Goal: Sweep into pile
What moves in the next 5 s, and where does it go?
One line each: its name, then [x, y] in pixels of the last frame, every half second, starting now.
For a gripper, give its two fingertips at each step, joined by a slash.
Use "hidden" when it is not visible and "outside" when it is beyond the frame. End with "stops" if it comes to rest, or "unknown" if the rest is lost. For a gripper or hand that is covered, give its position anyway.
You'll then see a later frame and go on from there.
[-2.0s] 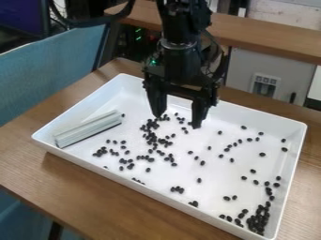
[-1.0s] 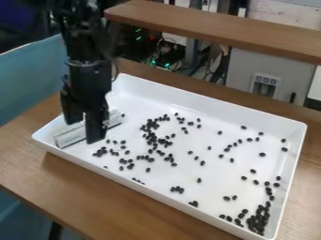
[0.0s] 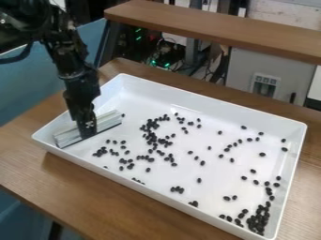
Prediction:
silver aluminium bar: [88, 129] [86, 121] [85, 113] [86, 107] [100, 113] [114, 119] [145, 136] [181, 156] [197, 161] [180, 141] [137, 120]
black beans: [194, 166] [194, 166] [194, 166] [194, 166] [194, 166] [194, 166] [199, 170] [204, 175] [214, 180] [221, 183] [221, 183]
black robot gripper: [83, 129]/[89, 138] [82, 121]/[87, 130] [80, 114]/[86, 122] [81, 108]/[87, 117] [94, 114]/[102, 123] [106, 120]/[116, 128] [136, 138]/[147, 146] [170, 159]/[183, 168] [186, 164]/[199, 173] [169, 145]/[182, 153] [129, 123]/[141, 130]

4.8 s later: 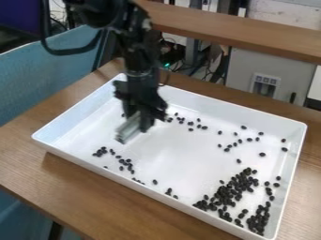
silver aluminium bar: [140, 121] [133, 119] [125, 116] [147, 118] [174, 123] [201, 139] [214, 148] [205, 149] [196, 149] [159, 126] [101, 121]
black beans: [221, 183] [221, 183] [221, 183] [221, 184] [222, 184] [225, 186] [227, 189] [227, 192] [228, 196] stops
black robot gripper: [132, 124]/[144, 132] [125, 121]/[136, 128] [117, 118]/[128, 125] [138, 120]/[149, 128] [164, 126]/[175, 133] [191, 140]/[198, 150] [204, 150]/[209, 160] [196, 151]/[202, 161] [188, 151]/[194, 161] [150, 130]/[158, 138] [92, 125]/[100, 133]

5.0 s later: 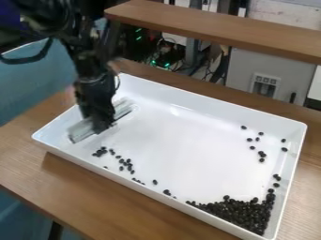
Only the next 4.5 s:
silver aluminium bar: [101, 121] [92, 134] [109, 145] [137, 157] [172, 170] [172, 157] [173, 144] [158, 141] [144, 146] [143, 149]
black beans: [228, 197] [228, 197] [229, 198] [232, 199] [236, 201] stops
black robot gripper: [92, 125]/[100, 133] [83, 139]/[93, 147] [102, 148]/[114, 156] [129, 160]/[144, 168] [163, 174]/[179, 182] [164, 161]/[179, 169] [165, 149]/[179, 156] [150, 126]/[166, 135] [134, 113]/[153, 127] [132, 120]/[151, 136]

